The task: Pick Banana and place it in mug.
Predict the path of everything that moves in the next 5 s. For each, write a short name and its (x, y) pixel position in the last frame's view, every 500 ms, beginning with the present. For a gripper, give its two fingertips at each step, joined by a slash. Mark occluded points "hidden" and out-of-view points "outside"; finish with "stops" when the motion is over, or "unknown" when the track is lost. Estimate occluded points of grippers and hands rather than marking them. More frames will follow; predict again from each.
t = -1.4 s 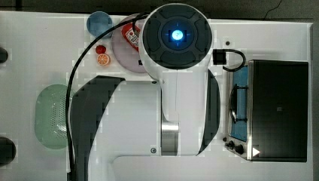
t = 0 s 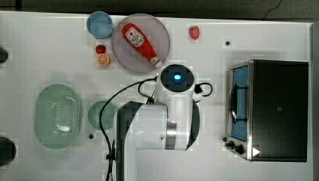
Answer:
yellow peeled banana: hidden hidden hidden hidden hidden (175, 110) (174, 107) hidden (105, 125) hidden hidden
gripper: (179, 121)/(156, 112) (179, 112)/(157, 111) (181, 107)/(160, 110) (179, 109)/(161, 113) (174, 108)/(165, 110) (181, 116)/(171, 117) (184, 105)/(170, 107) (143, 110)/(128, 111) (109, 119)/(96, 120) (101, 112)/(90, 112) (110, 121)/(96, 121)

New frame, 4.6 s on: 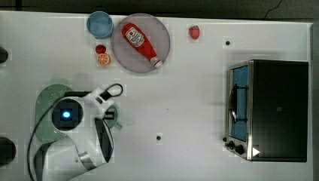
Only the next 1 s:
gripper: (103, 115)/(92, 115) (110, 119)/(93, 119) (115, 114)/(91, 113)

